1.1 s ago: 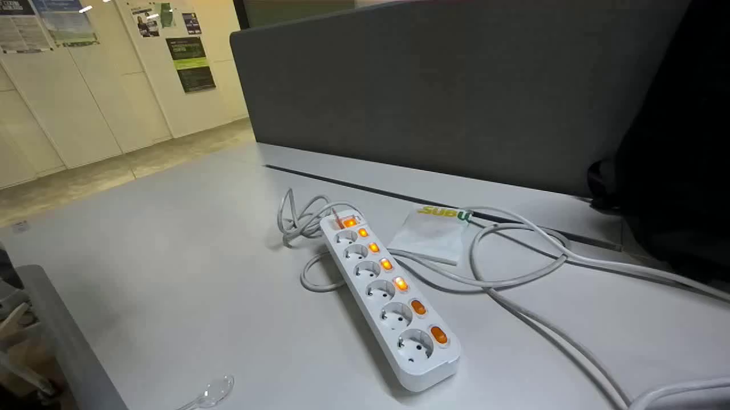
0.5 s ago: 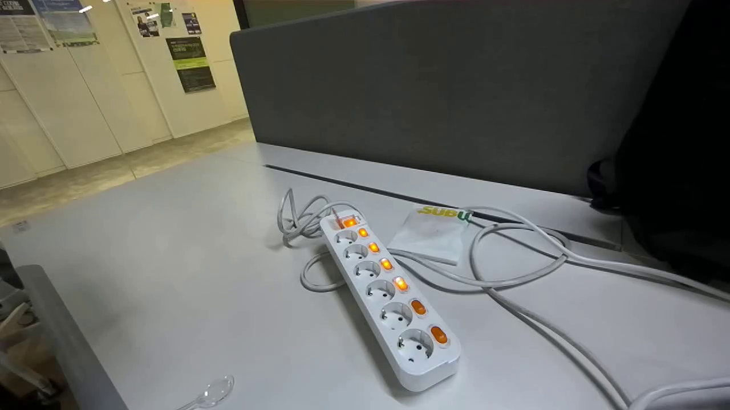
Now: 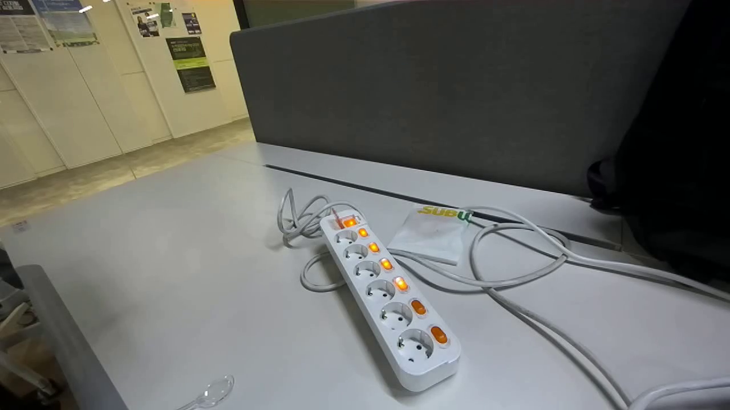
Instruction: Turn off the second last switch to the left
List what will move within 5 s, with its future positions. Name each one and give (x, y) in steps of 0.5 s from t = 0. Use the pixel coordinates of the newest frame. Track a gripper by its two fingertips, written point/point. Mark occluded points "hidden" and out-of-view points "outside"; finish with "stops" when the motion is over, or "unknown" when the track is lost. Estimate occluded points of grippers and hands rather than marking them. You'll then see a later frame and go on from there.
black robot gripper: outside outside (292, 93)/(275, 98) (331, 131)/(327, 131) (338, 148)/(333, 147) (348, 162)/(345, 161) (358, 189)/(355, 187) (367, 216)/(364, 214) (366, 227)/(364, 224) stops

